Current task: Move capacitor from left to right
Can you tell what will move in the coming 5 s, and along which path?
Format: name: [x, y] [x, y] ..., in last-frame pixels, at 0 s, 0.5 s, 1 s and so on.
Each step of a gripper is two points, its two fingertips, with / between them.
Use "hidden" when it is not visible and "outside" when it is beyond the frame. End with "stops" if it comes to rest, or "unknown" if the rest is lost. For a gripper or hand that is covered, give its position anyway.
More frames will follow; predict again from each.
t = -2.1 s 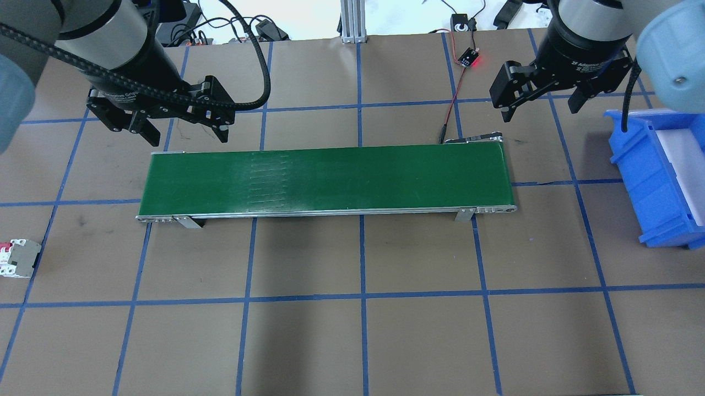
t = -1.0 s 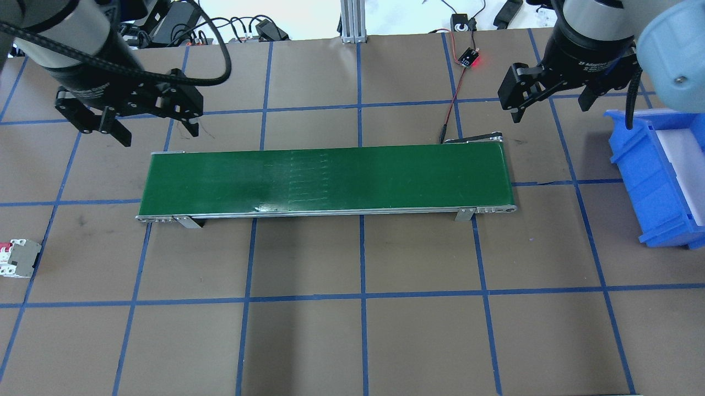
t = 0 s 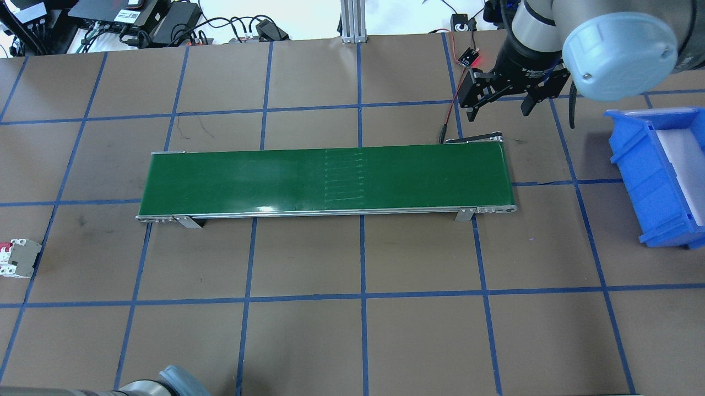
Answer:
robot's right gripper: [471, 118]/[521, 113] [460, 133]/[506, 130] [456, 133]/[501, 130] [436, 124]/[478, 126] [431, 133]/[473, 136] [430, 140]/[472, 144] [418, 137]/[458, 144] [416, 137]/[456, 146] [416, 141]/[456, 149] stops

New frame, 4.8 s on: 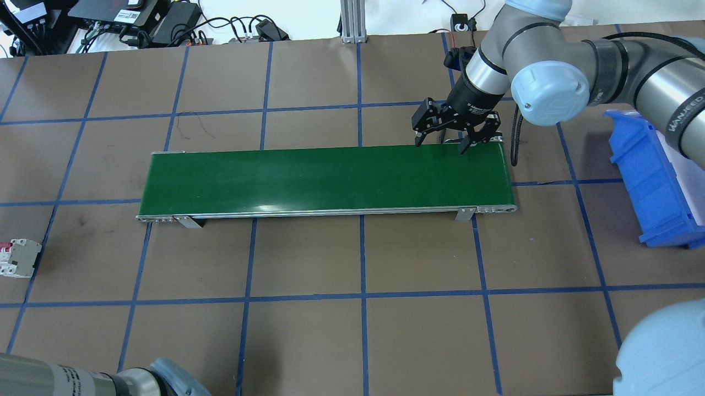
dark cylindrical capacitor: hidden hidden [108, 143] [143, 155] [161, 164] [181, 172] [212, 172] [226, 172] [245, 171] [264, 170] [283, 169]
robot's left gripper: outside outside/[1, 169] [97, 147]/[114, 146] [133, 161]/[148, 159] [156, 167]/[171, 165] [169, 178]/[184, 177] [169, 170]/[204, 161] [138, 143]/[187, 134] [134, 144]/[192, 140] [128, 143]/[189, 142] [113, 104]/[176, 105]

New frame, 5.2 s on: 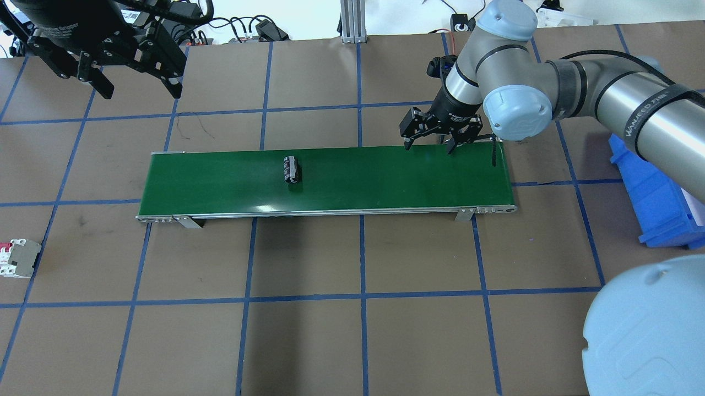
dark cylindrical capacitor: [291, 169] [311, 168] [331, 168] [351, 167] [371, 167] [393, 166] [415, 165] [430, 165] [448, 156] [542, 129] [596, 134]
robot's left gripper: [112, 94]/[176, 94] [113, 75]/[176, 75] [122, 75]/[184, 73] [123, 77]/[185, 76] [124, 78]/[185, 77] stops
robot's right gripper: [408, 147]/[446, 151] [408, 146]/[446, 150] [403, 145]/[441, 150] [403, 147]/[440, 152] [401, 148]/[439, 153] [401, 148]/[439, 153] [402, 151]/[439, 156] [419, 163]/[437, 165] [438, 155]/[452, 155] [527, 125]/[543, 123] [674, 124]/[691, 119]

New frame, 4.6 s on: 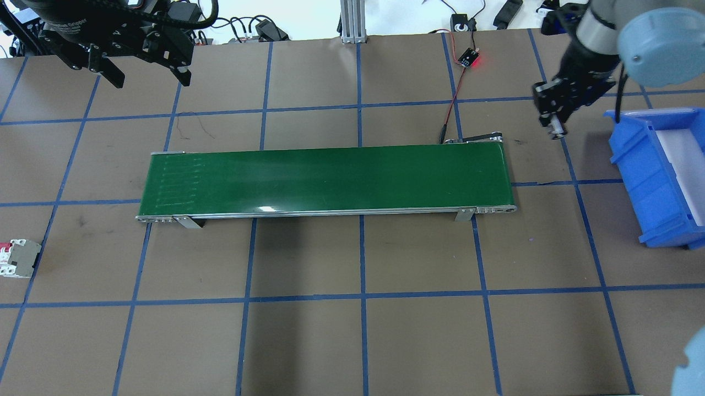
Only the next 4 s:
dark cylindrical capacitor: [556, 125] [603, 135] [649, 145] [693, 155] [678, 157] [665, 157] stops
robot's right gripper: [546, 123]/[561, 120] [688, 126]/outside [697, 141]/outside [686, 153]/[703, 150] [672, 153]/[691, 151] [690, 143]/outside [704, 135]/outside [607, 126]/[667, 124] [516, 133]/[576, 132]

